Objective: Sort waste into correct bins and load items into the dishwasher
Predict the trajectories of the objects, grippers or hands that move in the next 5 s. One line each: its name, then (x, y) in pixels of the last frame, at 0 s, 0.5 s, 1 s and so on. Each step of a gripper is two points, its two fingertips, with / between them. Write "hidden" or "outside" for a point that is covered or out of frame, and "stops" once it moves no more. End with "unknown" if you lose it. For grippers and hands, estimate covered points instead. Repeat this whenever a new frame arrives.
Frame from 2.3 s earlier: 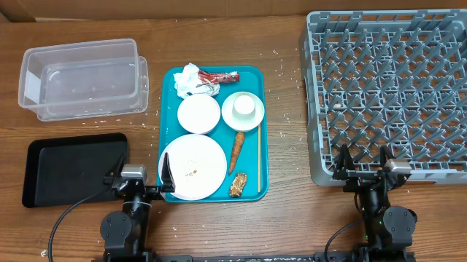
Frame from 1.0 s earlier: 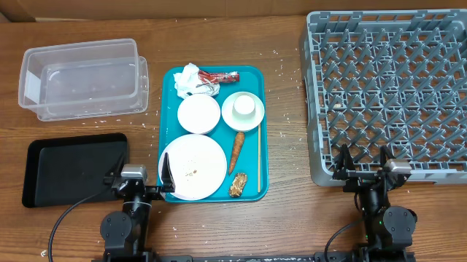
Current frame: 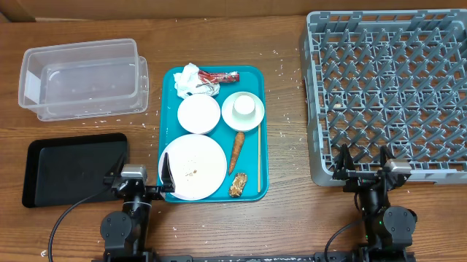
robot's left gripper: (126, 154)/(165, 154) (131, 145)/(171, 151) (150, 143)/(187, 159) (168, 95)/(199, 116) (209, 113)/(240, 118) (209, 136)/(243, 133) (210, 149)/(243, 141) (209, 149)/(238, 140) (208, 148)/(229, 143) (208, 151)/(228, 145) (212, 152)/(228, 148)

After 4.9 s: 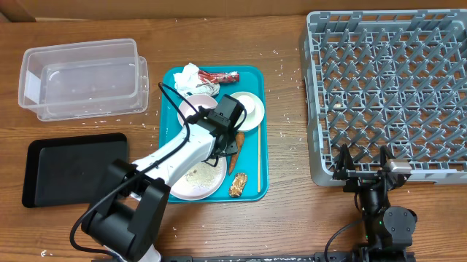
large white plate: (193, 167) (193, 167) (193, 167) (191, 167) (189, 165) (183, 165) (170, 159) (144, 146) (117, 146) (97, 148) (93, 147)
white rice: (196, 172) (196, 172) (196, 172) (196, 173) (195, 173) (190, 174) (179, 170) (154, 159) (124, 159) (101, 162) (95, 163)
robot's left gripper: (209, 151)/(226, 147) (214, 154)/(230, 151) (213, 158)/(225, 156) (218, 155)/(222, 155) (220, 157)/(221, 157) (214, 164)/(215, 164) (204, 152)/(205, 152) (178, 136)/(178, 136) (147, 129)/(147, 129) (121, 120)/(121, 120) (106, 120)/(107, 120)

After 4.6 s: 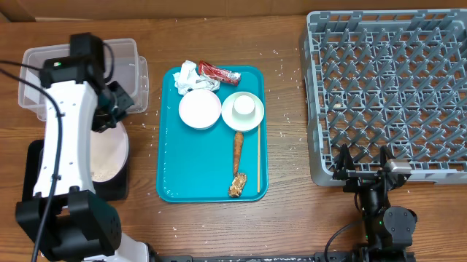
large white plate: (95, 148) (92, 146) (84, 147) (77, 148) (69, 143) (68, 143) (70, 147) (75, 151) (103, 151) (166, 144) (190, 156)
white rice: (98, 163) (94, 163) (86, 175) (85, 180) stops
robot's left gripper: (118, 120)/(118, 120) (103, 119)/(103, 119) (83, 121)/(83, 121) (69, 125)/(69, 124) (57, 121)/(57, 120) (54, 121)/(53, 120) (53, 124)/(53, 124) (60, 130)/(59, 130) (93, 124)/(93, 124) (192, 127)/(192, 127) (223, 148)/(223, 148)

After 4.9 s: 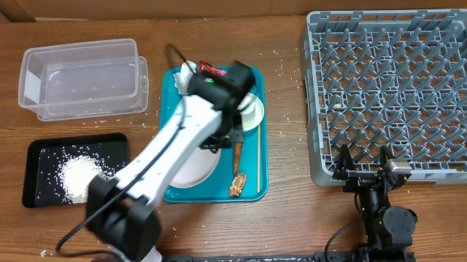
robot's left gripper: (220, 145)/(221, 145) (224, 151)/(227, 151) (215, 151)/(226, 150) (174, 106)/(204, 96) (190, 95)/(212, 89) (200, 94)/(218, 87) (209, 102)/(223, 91) (212, 102)/(223, 93) (210, 103)/(219, 96) (208, 104)/(218, 97) (193, 68)/(217, 56)

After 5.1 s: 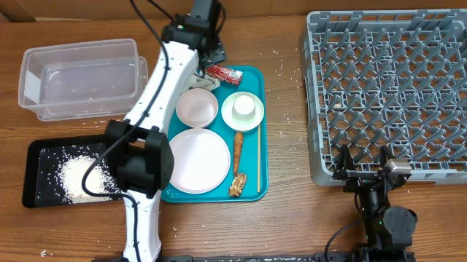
crumpled white napkin: (186, 76) (186, 76) (186, 77) (185, 77) (176, 68) (136, 67) (92, 91) (88, 98) stops
robot's left gripper: (185, 65)/(209, 55) (165, 72)/(187, 64) (174, 74)/(195, 69) (181, 79)/(193, 77) (182, 69)/(182, 69) (110, 39)/(110, 39) (77, 78)/(104, 52) (162, 61)/(189, 53) (196, 79)/(218, 78) (200, 83)/(218, 83) (201, 87)/(202, 87)

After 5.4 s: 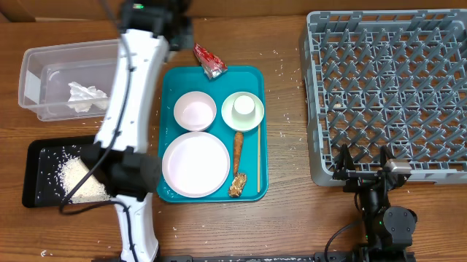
crumpled white napkin: hidden (95, 73) (97, 79) (100, 85) stops
robot's left gripper: (167, 40)/(167, 40) (97, 46)/(98, 46) (72, 74)/(101, 49) (139, 49)/(158, 41) (189, 43)/(218, 33) (204, 72)/(226, 62) (206, 72)/(223, 63) (211, 69)/(218, 66) (211, 70)/(211, 70) (133, 36)/(134, 36) (70, 88)/(89, 68)

